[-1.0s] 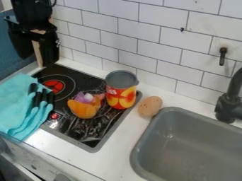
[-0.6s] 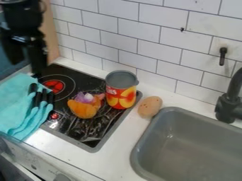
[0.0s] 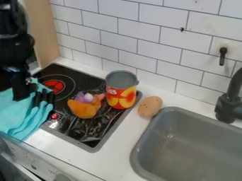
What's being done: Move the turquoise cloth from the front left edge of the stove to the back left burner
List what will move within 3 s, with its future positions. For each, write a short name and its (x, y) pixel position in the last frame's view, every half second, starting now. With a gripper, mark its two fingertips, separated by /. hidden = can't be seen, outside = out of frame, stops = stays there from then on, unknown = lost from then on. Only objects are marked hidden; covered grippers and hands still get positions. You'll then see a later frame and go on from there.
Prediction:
turquoise cloth: (18, 106) (18, 106) (18, 105) (26, 94) (43, 80) (54, 78) (56, 77)
black robot gripper: (2, 91)/(21, 99) (0, 98)/(11, 107) (0, 101)/(11, 109) (12, 90)/(25, 97) (31, 76)/(45, 82) (50, 69)/(66, 76) (32, 44)/(51, 54)

